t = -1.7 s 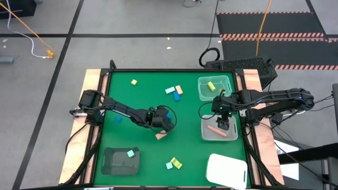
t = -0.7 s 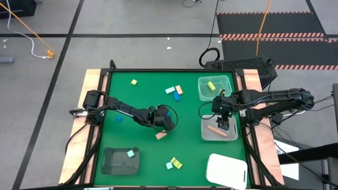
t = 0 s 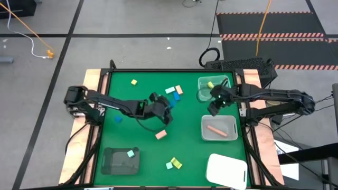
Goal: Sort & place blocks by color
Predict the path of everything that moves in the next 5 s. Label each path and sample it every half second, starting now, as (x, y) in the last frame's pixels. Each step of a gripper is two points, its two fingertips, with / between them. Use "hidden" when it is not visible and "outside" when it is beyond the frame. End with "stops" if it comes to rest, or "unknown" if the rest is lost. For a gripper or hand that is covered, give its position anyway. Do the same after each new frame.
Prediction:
blue cube: (172, 105) (172, 99) (173, 94) (172, 92) (173, 92) (182, 90) (204, 109) (226, 139) (226, 159) (222, 172) (224, 175)
robot's left gripper: (171, 103)/(173, 106) (172, 94)/(174, 98) (173, 92)/(175, 96) (172, 90)/(174, 94) (172, 90)/(174, 94) (168, 88)/(175, 96) (153, 94)/(159, 99) (142, 101)/(147, 105) (124, 108)/(130, 113) (124, 111)/(129, 117) (120, 114)/(125, 120)
robot's right gripper: (208, 107)/(212, 102) (187, 94)/(190, 93) (175, 91)/(177, 91) (171, 91)/(173, 92) (171, 92)/(172, 92) (179, 91)/(180, 91) (199, 109)/(200, 109) (227, 143)/(227, 142) (233, 171)/(232, 169) (222, 174)/(221, 168) (222, 176)/(219, 170)

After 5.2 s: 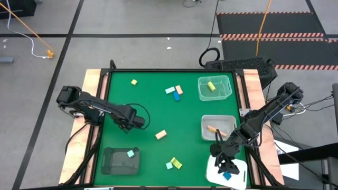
blue triangular block: hidden hidden hidden hidden hidden hidden (152, 101) (159, 95) (166, 92) (170, 91) (172, 94)
robot's left gripper: (114, 117)/(119, 122) (116, 121)/(122, 126) (115, 115)/(121, 119) (116, 115)/(123, 117) (117, 116)/(123, 118) (130, 113)/(134, 114) (155, 99)/(157, 100) (159, 94)/(159, 95) (167, 91)/(167, 92) (172, 95)/(172, 94) (172, 95)/(172, 95)
robot's right gripper: (219, 174)/(216, 168) (219, 174)/(216, 168) (212, 169)/(210, 162) (207, 164)/(206, 158) (207, 163)/(205, 156) (202, 157)/(201, 151) (191, 135)/(191, 129) (179, 94)/(182, 88) (172, 98)/(174, 88) stops

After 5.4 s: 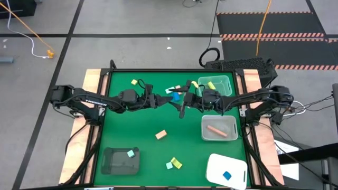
blue triangular block: (172, 97) (174, 97) (181, 96) (198, 101) hidden hidden hidden (209, 174) stops
robot's left gripper: (173, 98)/(173, 98) (173, 98)/(173, 98) (172, 97)/(173, 96) (170, 92)/(172, 92) (167, 96)/(171, 96) (166, 97)/(170, 98) (166, 105)/(169, 108) (161, 122)/(162, 128) (156, 131)/(157, 138) (153, 129)/(153, 137) (143, 121)/(145, 129)
robot's right gripper: (166, 100)/(168, 90) (166, 99)/(168, 92) (175, 96)/(176, 91) (198, 114)/(199, 110) (222, 162)/(222, 160) (225, 173)/(227, 169) (222, 177)/(223, 172) (202, 157)/(202, 151) (189, 127)/(189, 120) (168, 118)/(169, 111) (162, 131)/(161, 125)

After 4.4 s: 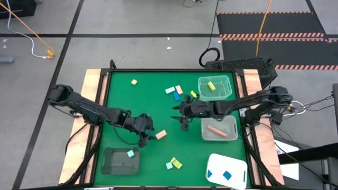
pink rectangular block: (161, 135) (161, 135) (161, 135) (161, 134) (162, 133) (167, 131) (177, 129) (204, 127) (214, 128) (214, 134) (214, 137)
robot's left gripper: (155, 131)/(155, 138) (143, 122)/(145, 131) (143, 121)/(145, 129) (143, 120)/(146, 128) (145, 117)/(150, 124) (149, 115)/(154, 120) (149, 115)/(154, 120) (149, 113)/(154, 118) (149, 113)/(154, 118) (149, 114)/(154, 118) (149, 109)/(154, 113)
robot's right gripper: (170, 117)/(171, 110) (163, 128)/(162, 121) (160, 140)/(158, 133) (161, 138)/(159, 132) (160, 136)/(159, 129) (161, 135)/(161, 132) (181, 130)/(181, 126) (213, 127)/(213, 123) (221, 128)/(222, 124) (221, 131)/(223, 123) (187, 107)/(192, 102)

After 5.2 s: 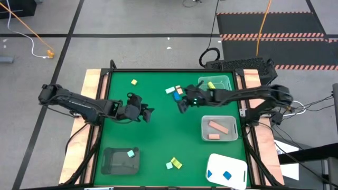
long blue block: (176, 96) (176, 96) (176, 96) (175, 96) (174, 96) (174, 96) (173, 98) (171, 100) (184, 117) (200, 139) (217, 160)
robot's left gripper: (149, 105)/(154, 109) (147, 98)/(153, 101) (145, 90)/(152, 94) (145, 90)/(152, 93) (146, 90)/(152, 94) (146, 90)/(152, 94) (146, 90)/(152, 94) (151, 98)/(156, 104) (163, 97)/(166, 99) (168, 100)/(170, 102) (167, 98)/(170, 100)
robot's right gripper: (176, 102)/(181, 98) (175, 98)/(180, 96) (173, 97)/(179, 95) (170, 96)/(175, 94) (171, 97)/(177, 94) (170, 99)/(176, 96) (172, 99)/(175, 97) (169, 103)/(170, 100) (175, 99)/(176, 94) (187, 116)/(188, 111) (217, 162)/(215, 159)

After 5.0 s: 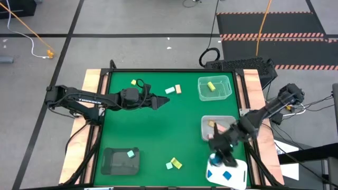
long blue block: (217, 160) (226, 176) (221, 175) (217, 176) stops
robot's left gripper: (167, 98)/(170, 100) (166, 98)/(169, 100) (165, 100)/(168, 102) (165, 100)/(168, 102) (165, 100)/(168, 103) (165, 99)/(168, 103) (155, 91)/(161, 95) (129, 79)/(136, 80) (131, 85)/(138, 85) (131, 79)/(138, 80) (130, 80)/(137, 80)
robot's right gripper: (217, 162)/(215, 159) (230, 180)/(228, 175) (224, 180)/(224, 175) (220, 178)/(220, 173) (225, 184)/(225, 176) (220, 183)/(219, 177) (200, 142)/(200, 137) (190, 101)/(193, 97) (192, 78)/(195, 75) stops

